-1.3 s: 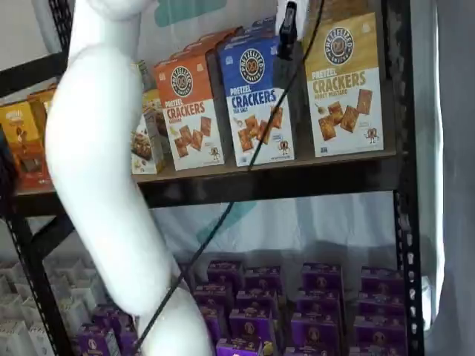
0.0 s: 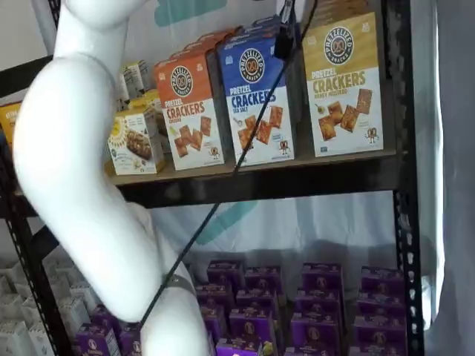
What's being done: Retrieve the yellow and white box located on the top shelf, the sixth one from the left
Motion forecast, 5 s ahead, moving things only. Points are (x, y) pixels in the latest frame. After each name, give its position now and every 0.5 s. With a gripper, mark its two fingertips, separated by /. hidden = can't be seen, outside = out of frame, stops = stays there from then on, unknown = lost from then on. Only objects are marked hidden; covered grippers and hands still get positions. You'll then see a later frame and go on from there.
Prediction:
yellow and white pretzel crackers box: (344, 87) (344, 87) (344, 87) (344, 87) (344, 87) (344, 88) (344, 89) (343, 90) (337, 91) (329, 92) (309, 111)
gripper: (283, 55)/(295, 19) (296, 46)/(305, 8) (311, 48)/(318, 12) (317, 54)/(322, 20) (319, 53)/(322, 24) (321, 56)/(323, 31) (322, 59)/(324, 35) (321, 58)/(323, 37) (319, 56)/(321, 38) (310, 55)/(313, 37) (296, 71)/(301, 52)

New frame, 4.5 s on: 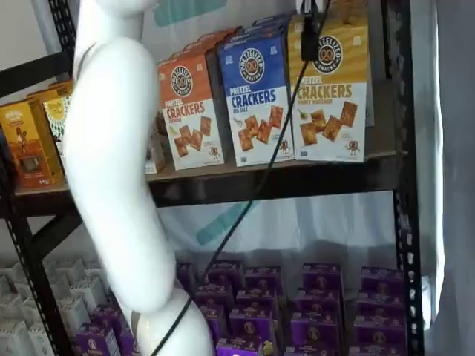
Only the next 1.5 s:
yellow and white pretzel crackers box: (329, 92) (309, 111) (290, 131) (271, 150)
gripper: (310, 55)/(313, 37) (296, 71)/(301, 52) (277, 90)/(283, 73) (249, 109)/(257, 93)

